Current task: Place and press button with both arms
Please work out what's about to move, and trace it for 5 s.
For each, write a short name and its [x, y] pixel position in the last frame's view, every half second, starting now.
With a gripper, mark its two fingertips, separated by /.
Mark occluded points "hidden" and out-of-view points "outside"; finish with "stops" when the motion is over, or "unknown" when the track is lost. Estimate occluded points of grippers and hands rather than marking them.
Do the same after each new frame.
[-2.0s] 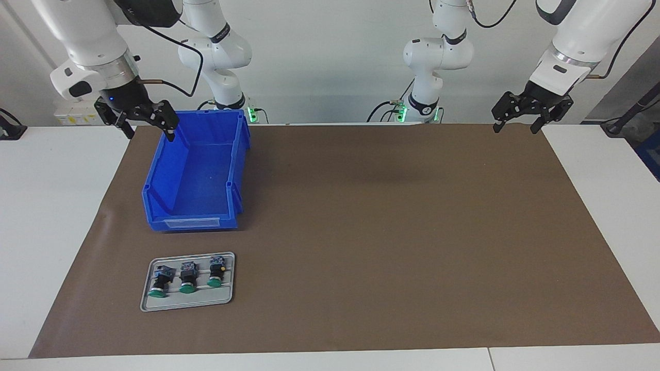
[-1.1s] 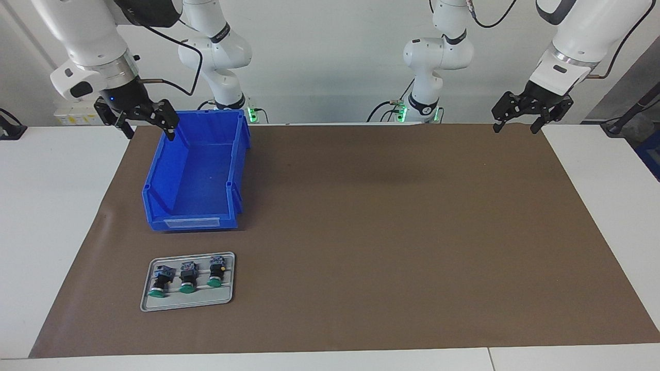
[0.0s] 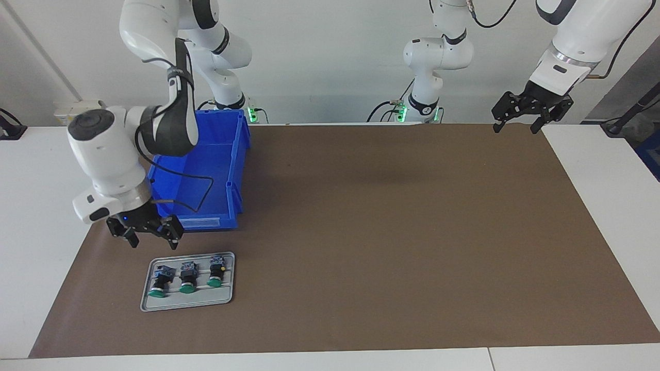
green-capped push button: [188, 277] [188, 277] [188, 277] [188, 277] [181, 276] [206, 271] [294, 243] [353, 215] [356, 207] stops
robot's right gripper: [137, 246]/[173, 248] [170, 280]/[203, 280] [170, 281]/[202, 280] [179, 282]/[196, 281] [176, 279]/[190, 280] [202, 267]/[211, 276] [290, 240]/[294, 251] [349, 213]/[351, 222] [351, 205]/[354, 215] [348, 202]/[352, 217] [320, 191]/[329, 212]

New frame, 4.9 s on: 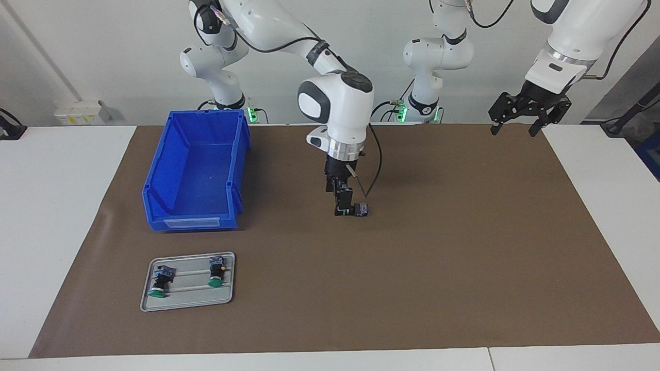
green-capped push button: [355, 210] [355, 210] [355, 210] [355, 210] [355, 210] [355, 210] [355, 210] [355, 210] [369, 205] [395, 202] [406, 202]
robot's left gripper: [496, 131]/[532, 132] [466, 140]/[504, 149] [405, 154]/[431, 173] [372, 173]/[385, 192] [352, 186]/[360, 205] [349, 198]/[355, 216] [344, 201]/[350, 219] [344, 206]/[347, 215] [354, 206]/[359, 215] [390, 196]/[397, 206] [402, 197]/[408, 207]
robot's right gripper: [329, 193]/[337, 215] [263, 183]/[276, 206] [175, 161]/[199, 180] [121, 156]/[157, 163] [119, 127]/[155, 134] [131, 128]/[166, 135] [140, 127]/[176, 134] [140, 127]/[176, 133] [142, 127]/[177, 133] [137, 127]/[172, 133] [137, 128]/[172, 133]

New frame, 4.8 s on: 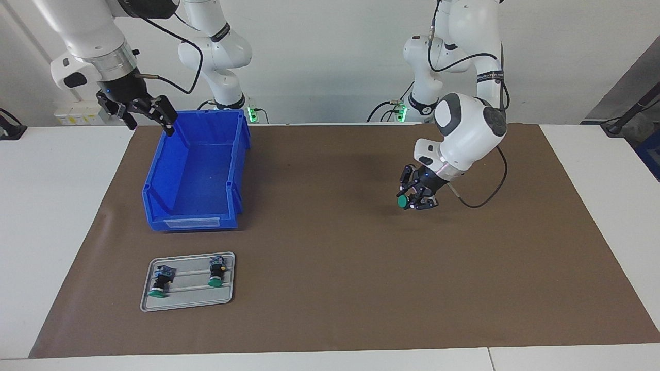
green-capped push button: [409, 202] [401, 201] [392, 200] [390, 194] [392, 190] stops
robot's left gripper: [399, 197]/[406, 208] [396, 196]/[402, 207] [384, 196]/[391, 206] [382, 188]/[388, 199] [386, 182]/[392, 192] [390, 182]/[395, 192] [390, 183]/[396, 193] [391, 179]/[403, 198] [397, 180]/[410, 200] [406, 174]/[416, 191] [414, 180]/[415, 182]

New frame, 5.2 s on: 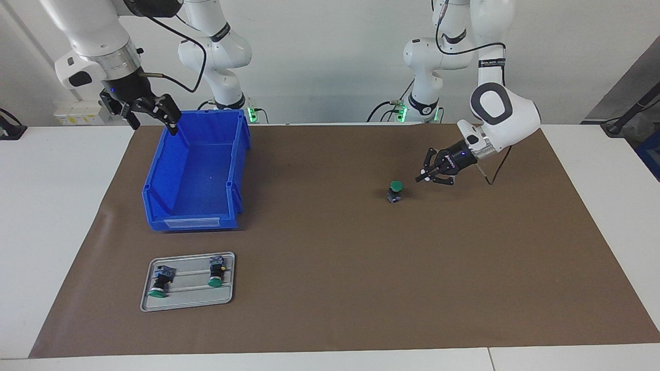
robot's left gripper: [418, 181]/[418, 181] [416, 184]/[417, 184] [407, 185]/[408, 185] [400, 186]/[400, 187] [398, 188]/[398, 188] [397, 189]/[397, 189] [398, 185]/[398, 185] [432, 185]/[432, 185] [468, 170]/[469, 170] [471, 150]/[500, 153] [510, 134]/[547, 135]
robot's right gripper: [138, 127]/[173, 132] [138, 127]/[173, 132] [138, 127]/[173, 132] [138, 127]/[173, 132] [138, 127]/[173, 132] [136, 128]/[173, 130] [140, 130]/[178, 130] [179, 138]/[217, 137] [305, 157]/[338, 154] [371, 177]/[398, 172] [384, 193]/[411, 187]

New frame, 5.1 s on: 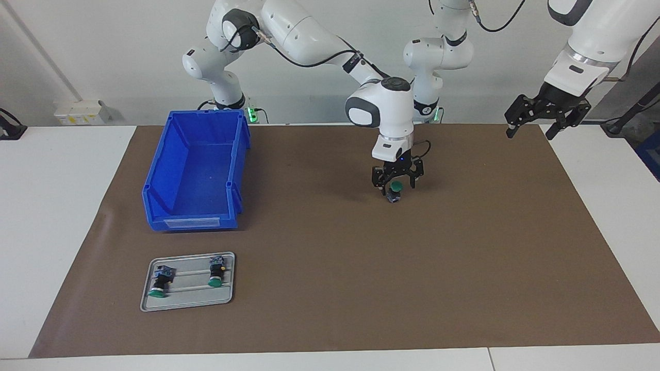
green-capped push button: [395, 193] [395, 193] [394, 192] [384, 194] [334, 199] [226, 197] [190, 188] [198, 191] stops
robot's left gripper: [512, 134]/[549, 136] [505, 136]/[543, 137] [498, 133]/[535, 135] [497, 132]/[534, 134] [506, 132]/[543, 133] stops
robot's right gripper: [385, 195]/[411, 188] [383, 196]/[408, 190] [390, 196]/[402, 194] [389, 198]/[400, 196] [330, 203]/[343, 202] [209, 200]/[223, 199] [185, 191]/[198, 190] [193, 195]/[204, 195] [190, 196]/[208, 195] [176, 189]/[206, 189] [150, 160]/[184, 163]

